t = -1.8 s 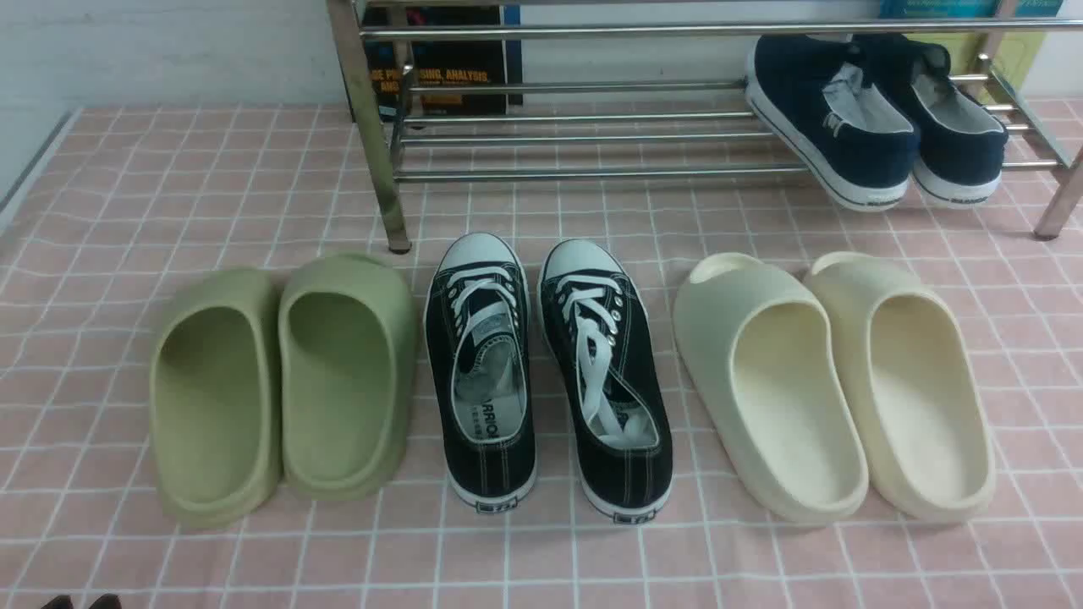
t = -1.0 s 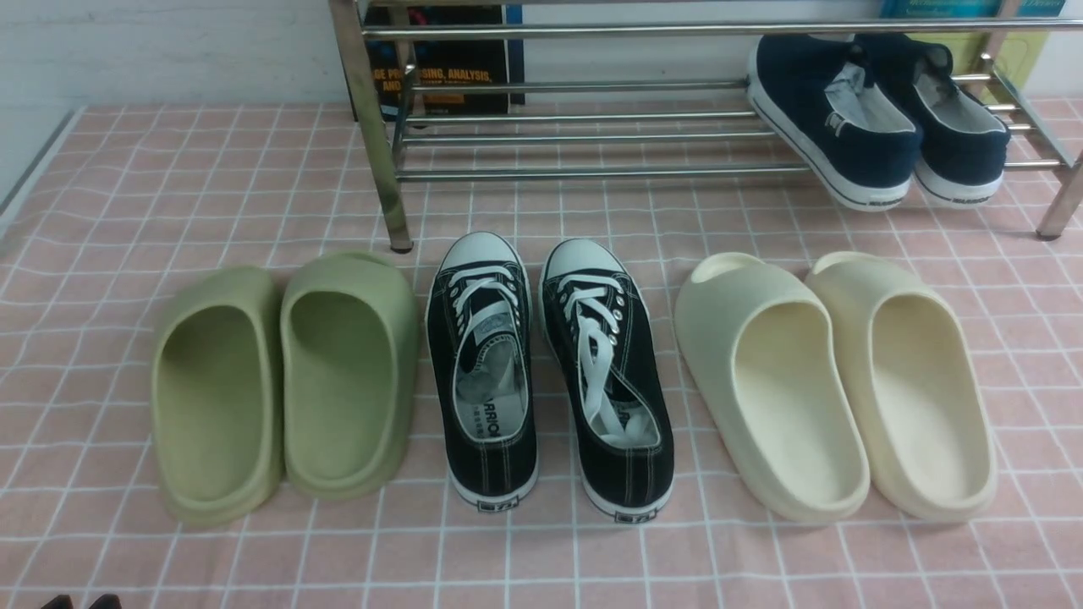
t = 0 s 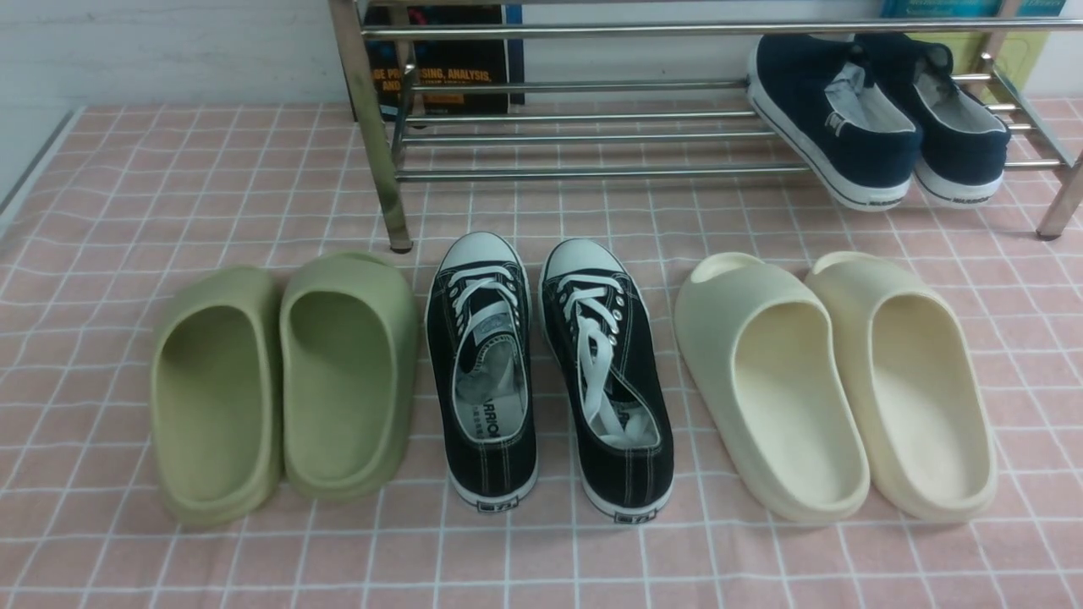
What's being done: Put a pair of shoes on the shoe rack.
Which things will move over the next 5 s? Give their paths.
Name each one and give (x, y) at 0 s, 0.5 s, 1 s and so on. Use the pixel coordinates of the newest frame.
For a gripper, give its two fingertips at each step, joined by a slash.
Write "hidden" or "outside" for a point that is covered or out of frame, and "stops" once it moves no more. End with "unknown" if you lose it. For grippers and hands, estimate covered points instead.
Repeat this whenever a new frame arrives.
black canvas sneaker: (482, 372) (482, 372) (482, 372) (482, 372) (488, 315) (499, 220) (535, 161) (530, 137) stops
robot's left gripper: outside outside (128, 360)/(129, 360) (383, 366)/(416, 366) (460, 384)/(508, 402) (470, 239)/(472, 239) (527, 148)/(529, 148) (521, 123)/(523, 123) (506, 117)/(542, 115) (476, 116)/(493, 120) (532, 235)/(535, 236)

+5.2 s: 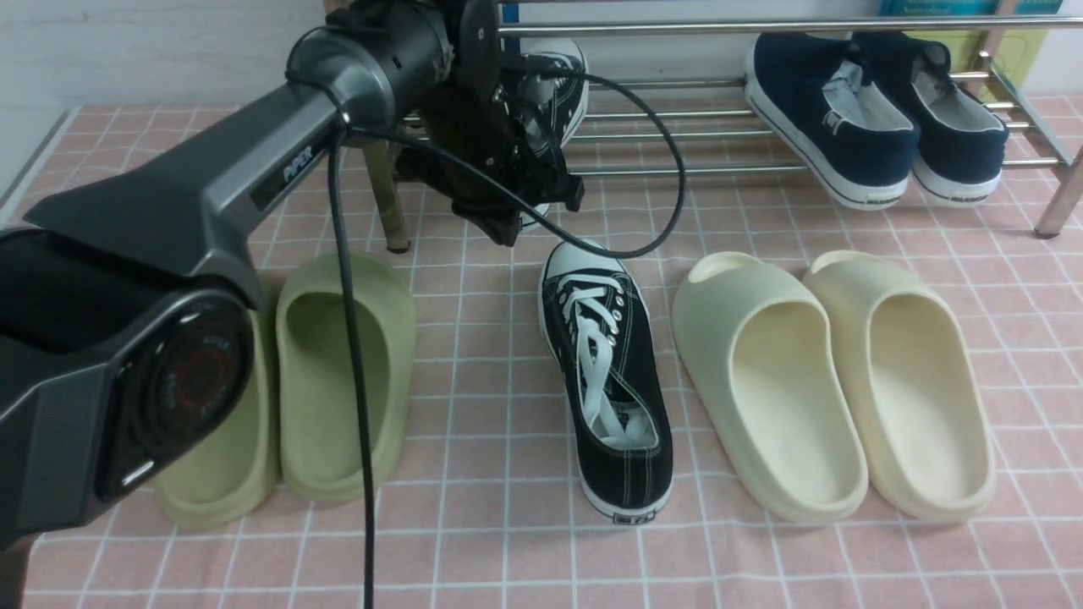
black canvas sneaker: (607, 379) (607, 379) (607, 379) (607, 379) (603, 376) (636, 247) (649, 160) (657, 146) (652, 149) stops
robot's left gripper: (536, 233)/(539, 234) (573, 231)/(577, 231) (644, 307)/(649, 310) (603, 378)/(651, 393) (616, 385)/(623, 388) (639, 215)/(646, 216) (663, 154)/(669, 155) (666, 137)/(678, 137) (638, 117)/(691, 112) (713, 215)/(729, 216) (726, 228)/(726, 228)

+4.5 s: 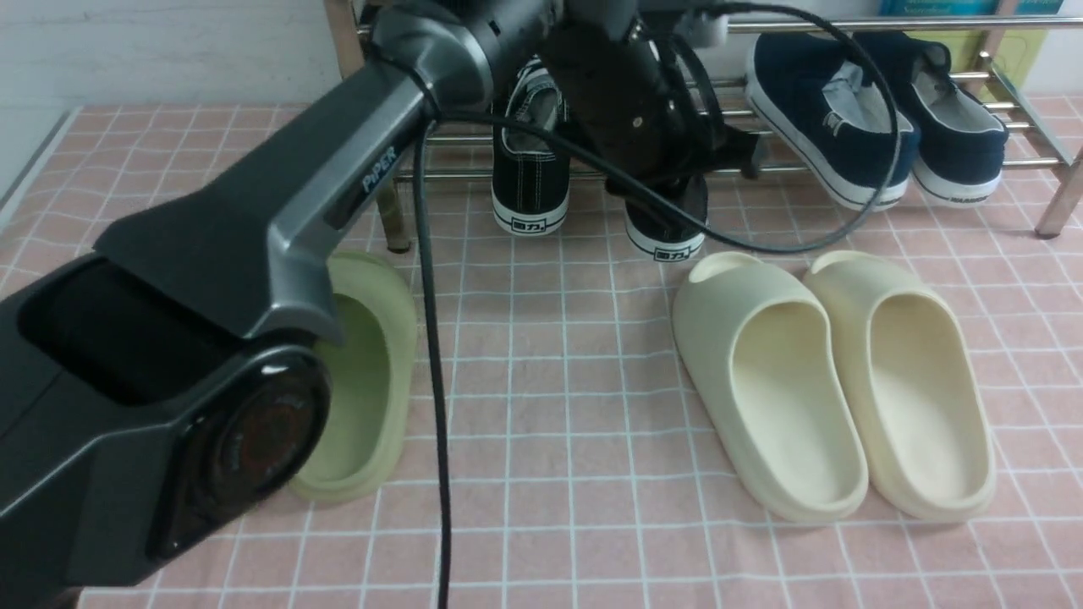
robot's left gripper: (713, 215)/(729, 216) (726, 228)/(726, 228) (722, 179)/(723, 179) (696, 161)/(699, 162) (672, 256)/(674, 257) (693, 226)/(697, 228) (657, 117)/(661, 119) (544, 245)/(548, 247) (564, 220)/(569, 222) outside (133, 34)/(150, 41)

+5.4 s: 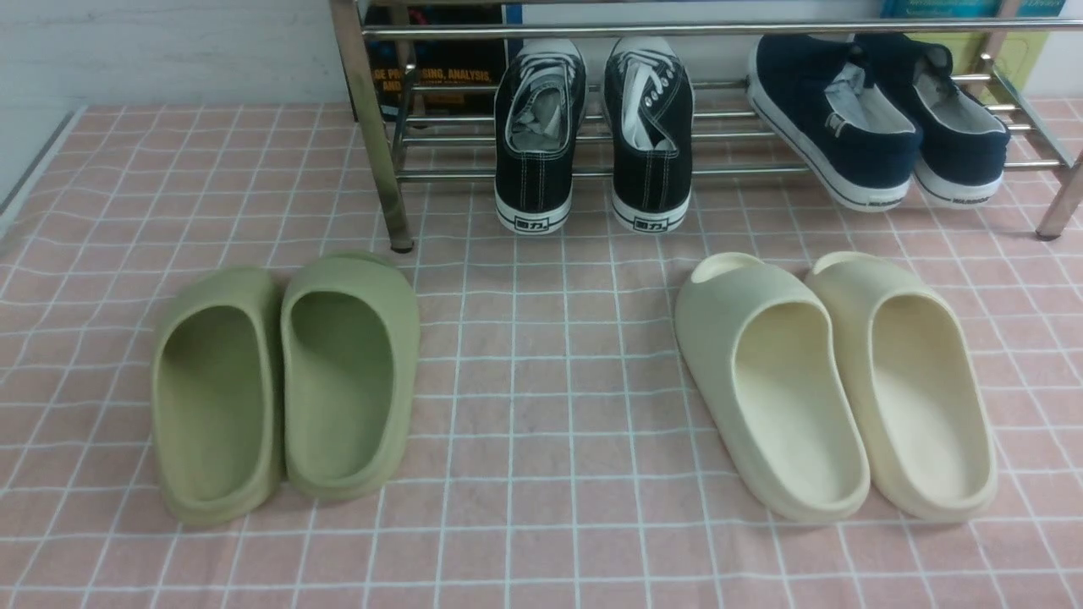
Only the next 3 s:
robot's left gripper: outside (4, 478)/(4, 478) (40, 521)/(43, 522) (64, 527)/(68, 527) outside outside outside

